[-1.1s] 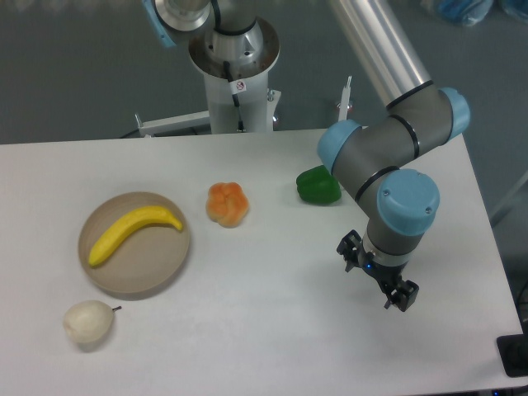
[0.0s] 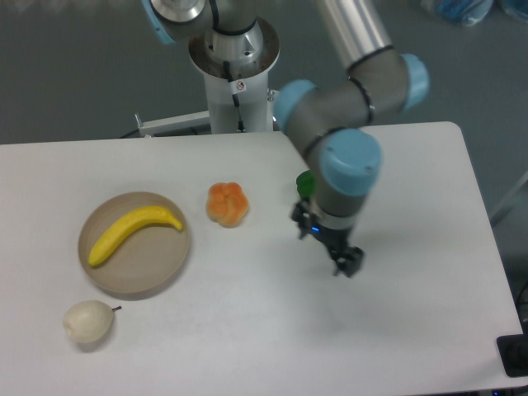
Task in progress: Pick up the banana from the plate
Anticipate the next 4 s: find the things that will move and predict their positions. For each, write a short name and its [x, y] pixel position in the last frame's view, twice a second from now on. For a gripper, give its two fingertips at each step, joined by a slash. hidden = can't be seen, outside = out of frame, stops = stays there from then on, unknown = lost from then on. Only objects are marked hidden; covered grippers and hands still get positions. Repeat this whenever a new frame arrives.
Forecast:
yellow banana: [131, 229] [131, 229] [131, 229] [131, 229] [131, 229] [128, 229] [140, 240] [222, 256] [276, 262]
gripper: [331, 254]/[301, 223] [243, 235]/[213, 206] [172, 218]/[147, 188] [153, 222]/[131, 192] [150, 220]/[127, 191] [140, 211]/[137, 208] [144, 219]/[144, 219] [208, 241]/[208, 241] [295, 249]/[295, 249]

